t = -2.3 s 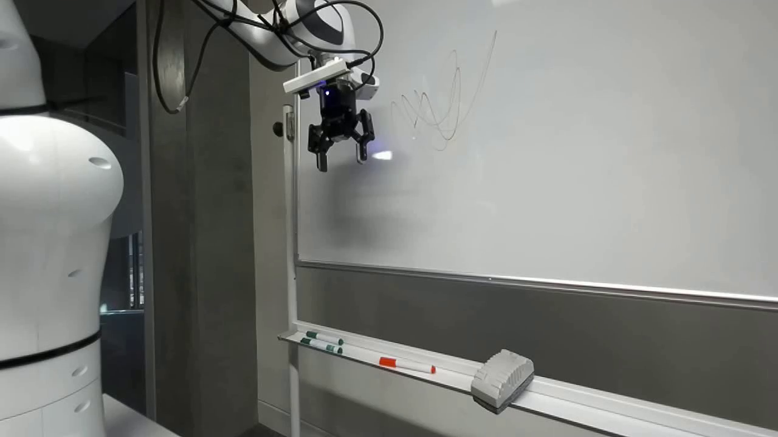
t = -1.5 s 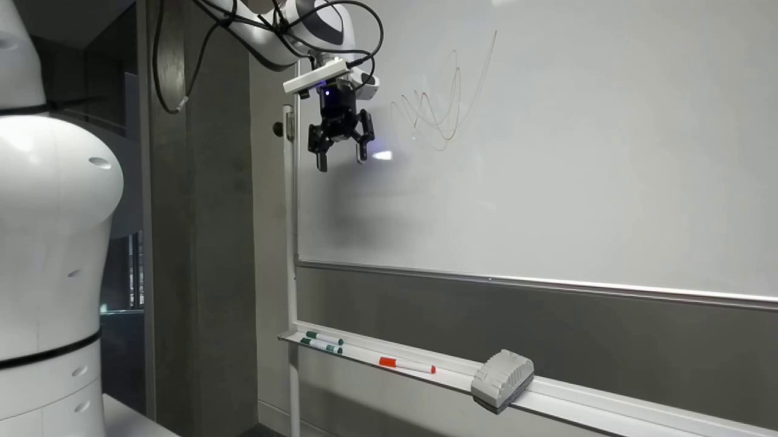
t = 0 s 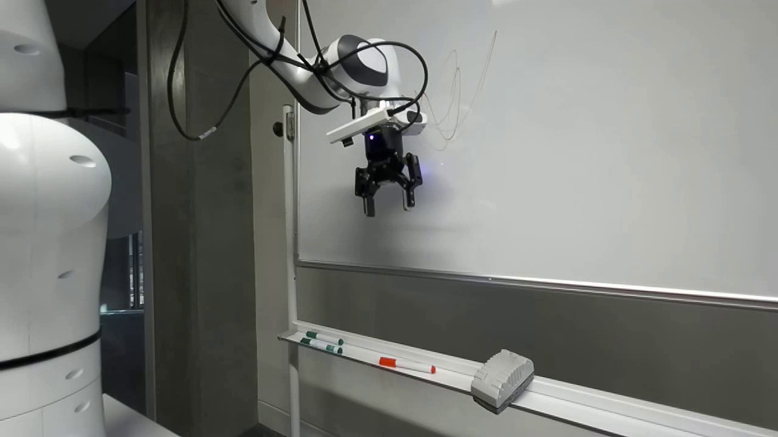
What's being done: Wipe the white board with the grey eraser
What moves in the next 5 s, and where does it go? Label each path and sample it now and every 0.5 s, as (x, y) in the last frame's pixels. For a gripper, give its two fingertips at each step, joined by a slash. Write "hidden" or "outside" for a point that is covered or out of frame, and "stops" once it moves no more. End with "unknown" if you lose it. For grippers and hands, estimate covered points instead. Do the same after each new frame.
gripper: (409, 211)/(373, 217) (414, 217)/(378, 222) (433, 254)/(397, 256) (462, 309)/(425, 306) (469, 315)/(432, 312) (473, 320)/(436, 316) (497, 370)/(458, 362) (508, 363)/(471, 355) (504, 369)/(467, 357) (516, 383)/(477, 369) (518, 381)/(478, 368)

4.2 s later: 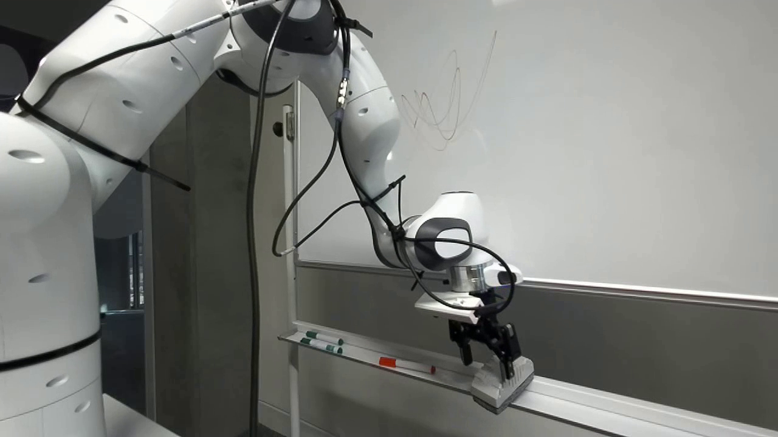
grey eraser: (502, 380) (502, 380) (502, 380) (502, 380) (502, 381) (512, 387) (518, 375) (509, 352) (501, 330) (511, 302) (525, 273)
gripper: (507, 378)/(469, 364) (520, 382)/(480, 368) (516, 382)/(475, 369) (514, 387)/(473, 373) (507, 390)/(479, 380) (520, 397)/(491, 387) (524, 385)/(496, 379) (518, 353)/(490, 351) (504, 335)/(475, 336) (509, 311)/(482, 317) (527, 275)/(505, 285)

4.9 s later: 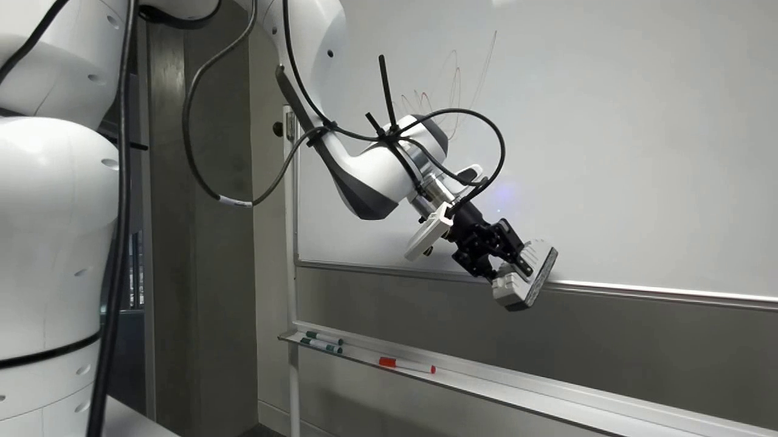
grey eraser: (526, 274) (515, 263) (500, 248) (486, 212) (470, 179) (452, 152) (424, 134) (405, 137) (407, 150) stops
gripper: (528, 279)/(504, 288) (514, 265)/(497, 274) (499, 258)/(482, 263) (489, 218)/(471, 224) (475, 192)/(456, 198) (458, 161)/(438, 167) (429, 143)/(408, 149) (413, 151)/(391, 155) (414, 167)/(392, 169) stops

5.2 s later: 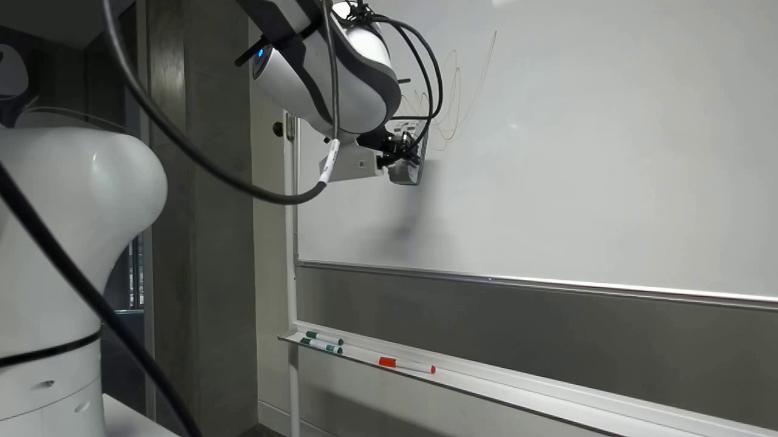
gripper: (414, 165)/(393, 168) (414, 165)/(393, 168) (414, 165)/(393, 168) (414, 165)/(393, 168) (414, 165)/(393, 168) (414, 165)/(393, 168) (414, 165)/(393, 168) (416, 164)/(394, 167) (415, 154)/(393, 157) (414, 150)/(393, 153) (410, 148)/(390, 151)

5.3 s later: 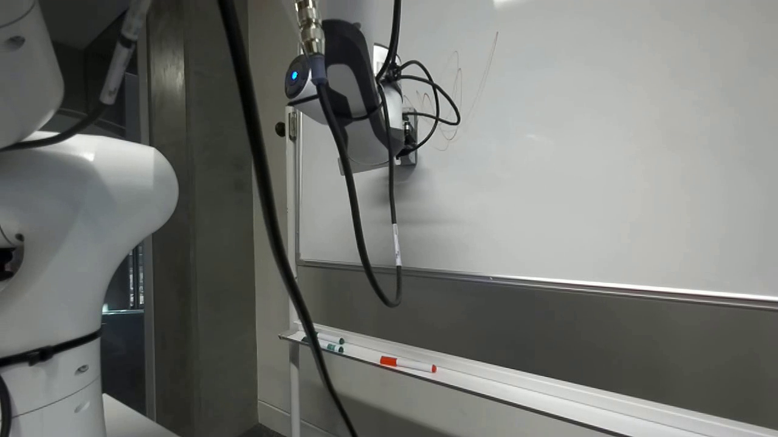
grey eraser: (402, 137) (419, 129) (459, 111) (490, 97) (490, 93) (457, 99) (429, 104) hidden hidden hidden (464, 77)
gripper: (411, 147)/(391, 151) (425, 140)/(404, 145) (467, 120)/(444, 126) (506, 103)/(480, 111) (502, 101)/(477, 111) (466, 103)/(444, 112) (414, 121)/(394, 128) (373, 135)/(353, 140) (376, 133)/(357, 138) (411, 113)/(390, 120) (484, 81)/(460, 91)

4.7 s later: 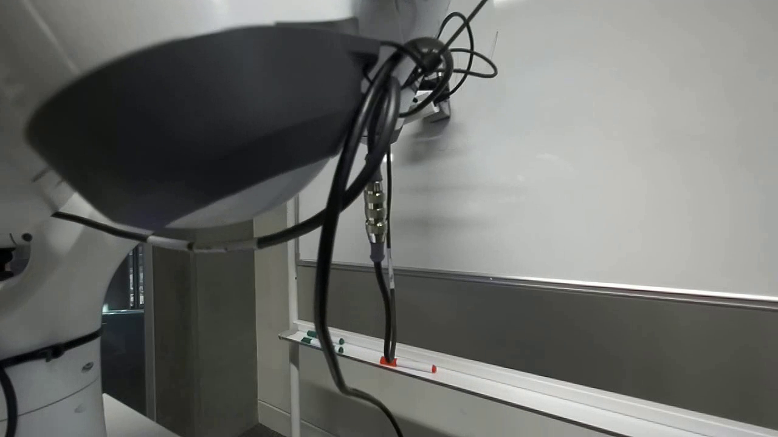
grey eraser: (434, 92) (490, 63) (494, 59) (481, 59) (446, 73) (413, 89) hidden hidden hidden (446, 151) (475, 136)
gripper: (443, 100)/(422, 108) (503, 71)/(478, 83) (504, 70)/(480, 81) (491, 69)/(468, 81) (454, 81)/(433, 92) (406, 107)/(386, 115) (390, 133)/(371, 139) (398, 154)/(378, 159) (417, 171)/(396, 174) (458, 167)/(434, 170) (498, 132)/(473, 138)

